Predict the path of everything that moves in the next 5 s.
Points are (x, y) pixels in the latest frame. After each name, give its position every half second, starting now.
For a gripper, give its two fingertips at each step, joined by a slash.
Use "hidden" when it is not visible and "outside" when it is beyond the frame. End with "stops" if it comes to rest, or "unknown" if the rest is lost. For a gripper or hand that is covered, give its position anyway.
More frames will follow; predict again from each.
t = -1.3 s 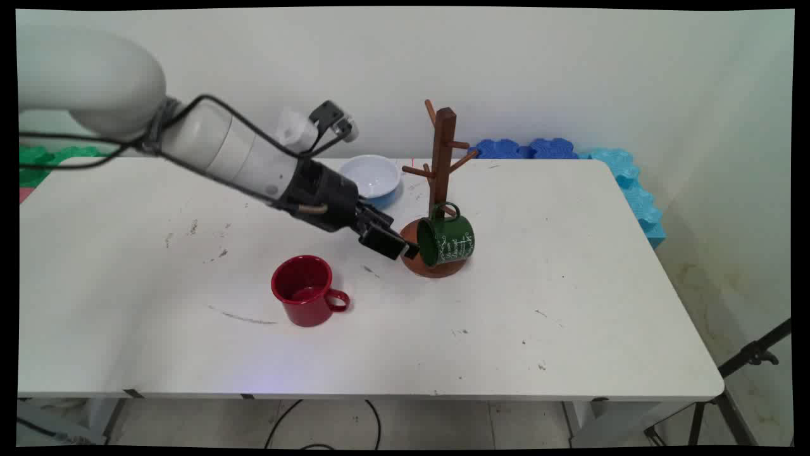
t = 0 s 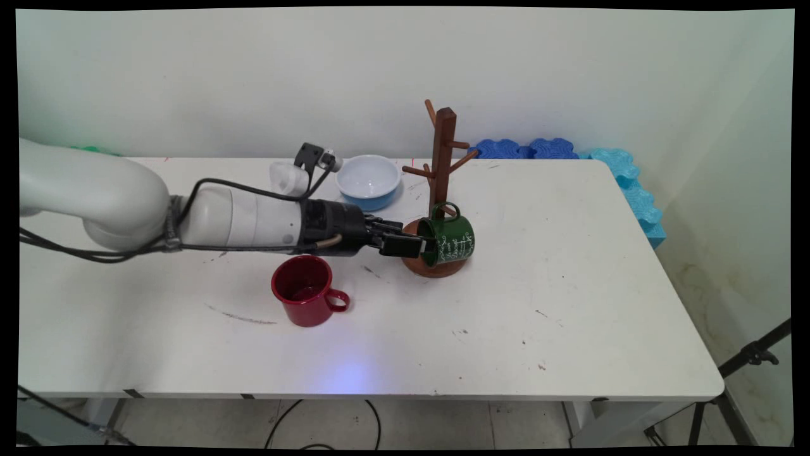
green mug: (445, 237) (445, 237) (445, 236) (445, 235) (445, 233) (449, 233) (453, 232) (458, 233) (459, 234) (452, 226) (437, 219)
black robot gripper: (425, 248)/(420, 234) (437, 251)/(431, 237) (448, 253)/(441, 239) (453, 252)/(447, 240) (451, 249)/(448, 240) (453, 248)/(451, 240) (457, 247)/(455, 240) (462, 249)/(460, 241) (464, 250)/(462, 243) (457, 244)/(456, 236) (439, 238)/(439, 231)

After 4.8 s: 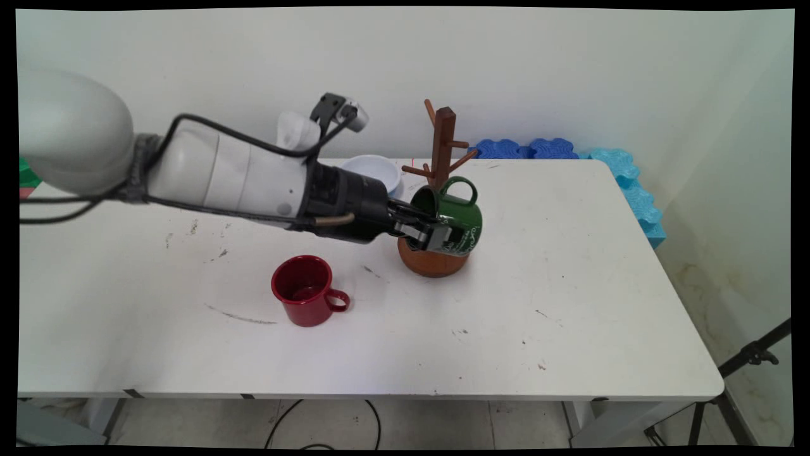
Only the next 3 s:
green mug: (447, 219) (423, 219) (395, 217) (356, 210) (334, 203) (332, 206) (335, 214)
black robot gripper: (451, 238)/(451, 231) (421, 239)/(422, 231) (386, 238)/(389, 230) (344, 232)/(347, 224) (321, 226)/(325, 219) (318, 230)/(321, 222) (323, 234)/(325, 227)

